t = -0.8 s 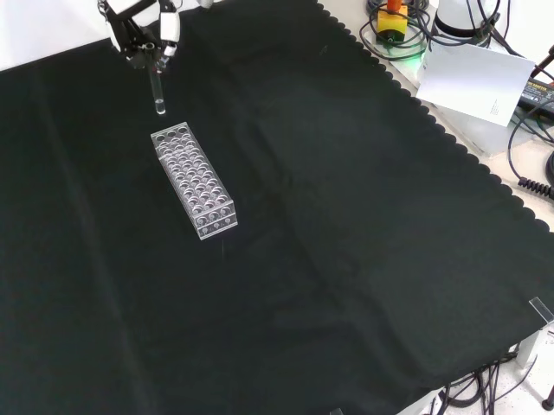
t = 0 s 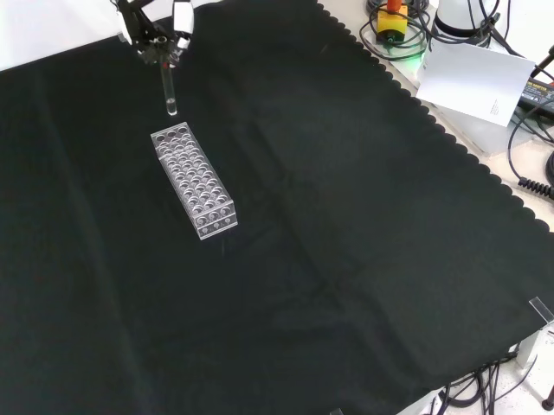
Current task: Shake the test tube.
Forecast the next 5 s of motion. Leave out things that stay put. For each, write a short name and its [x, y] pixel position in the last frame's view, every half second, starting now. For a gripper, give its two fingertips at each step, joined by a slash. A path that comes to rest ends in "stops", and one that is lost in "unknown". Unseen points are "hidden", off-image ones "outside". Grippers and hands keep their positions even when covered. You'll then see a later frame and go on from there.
clear test tube: [167, 80] [195, 112] [203, 118] [174, 74] [151, 17] [159, 42] [172, 75] [184, 104] [178, 93] [164, 59] [152, 32]
robot gripper: [158, 62]/[171, 61] [185, 94]/[199, 93] [195, 100]/[209, 99] [164, 59]/[178, 57] [142, 3]/[156, 1] [150, 26]/[163, 24] [162, 59]/[176, 57] [175, 89]/[188, 87] [168, 77]/[182, 76] [154, 43]/[168, 42] [143, 16]/[157, 15]

